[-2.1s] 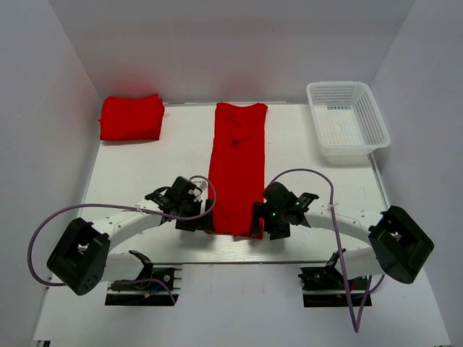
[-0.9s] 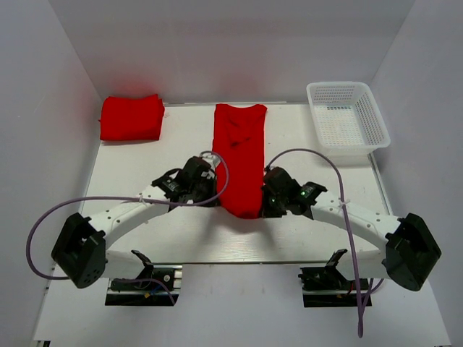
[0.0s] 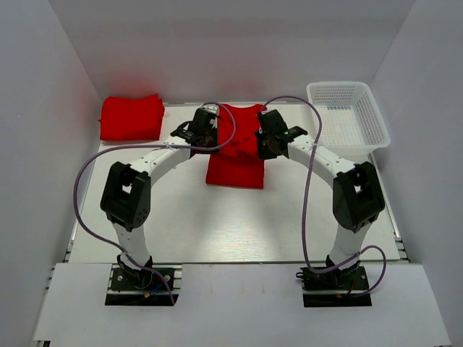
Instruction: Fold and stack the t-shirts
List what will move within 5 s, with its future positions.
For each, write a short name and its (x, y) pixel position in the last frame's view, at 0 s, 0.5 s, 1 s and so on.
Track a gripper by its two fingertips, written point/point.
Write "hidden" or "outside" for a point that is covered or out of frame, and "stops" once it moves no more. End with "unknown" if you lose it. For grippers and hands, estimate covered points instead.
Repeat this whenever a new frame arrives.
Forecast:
red t-shirt: (237, 147) (237, 146) (237, 145) (237, 145) (237, 145) (237, 145) (237, 145) (235, 160) (234, 176) (231, 176) (229, 173)
robot's left gripper: (215, 149)/(215, 149) (216, 146)/(216, 146) (216, 146)/(216, 146) (209, 120)/(228, 120) (192, 133)/(213, 133) (196, 171)/(215, 171) (202, 173)/(217, 173) (212, 180)/(212, 180) (208, 200)/(208, 200) (204, 176)/(204, 176) (203, 156)/(203, 156)
robot's right gripper: (261, 157)/(261, 157) (261, 151)/(261, 151) (258, 149)/(258, 149) (251, 123)/(270, 126) (259, 139)/(279, 140) (255, 174)/(274, 176) (249, 176)/(266, 180) (257, 183)/(257, 183) (266, 205)/(266, 205) (264, 180)/(264, 180) (259, 159)/(259, 159)

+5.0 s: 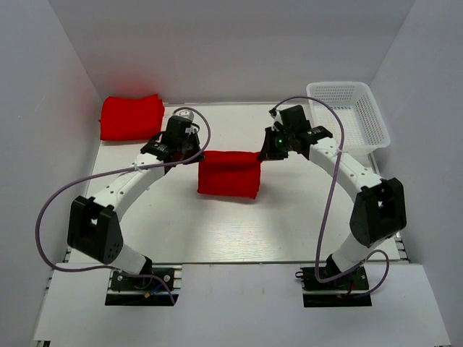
red t-shirt: (229, 173) (229, 170) (229, 169) (230, 168) (230, 168) (230, 168) (233, 167) (230, 162) (218, 145) (195, 115) (175, 101)
robot's left gripper: (203, 156)/(203, 156) (204, 148)/(204, 148) (195, 144)/(215, 139) (193, 147)/(213, 143) (196, 155)/(216, 152) (197, 167)/(217, 167) (210, 164)/(221, 165) (218, 161)/(218, 161) (205, 132)/(206, 132) (186, 100)/(187, 100) (160, 86)/(161, 87)
robot's right gripper: (259, 159)/(259, 159) (258, 151)/(258, 151) (248, 146)/(265, 150) (250, 142)/(267, 144) (245, 153)/(261, 155) (248, 155)/(264, 156) (258, 154)/(277, 155) (273, 156)/(294, 157) (286, 157)/(308, 159) stops

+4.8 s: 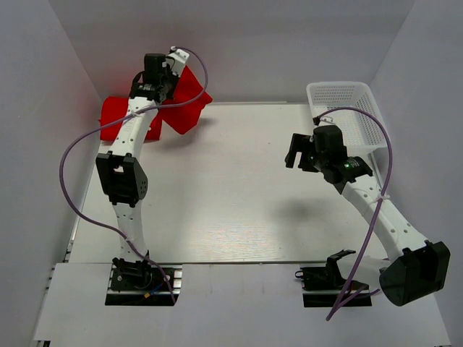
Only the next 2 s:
red t-shirt: (184, 101) (160, 100) (143, 105) (135, 114) (135, 116)
robot's left gripper: (169, 88)/(170, 88) (147, 86)/(148, 86) (123, 91)/(124, 91) (103, 104)/(125, 104) (110, 96)/(132, 94)
robot's right gripper: (287, 158)/(310, 161) (284, 158)/(307, 162) (279, 155)/(302, 158) (277, 152)/(299, 155) (278, 158)/(300, 161)

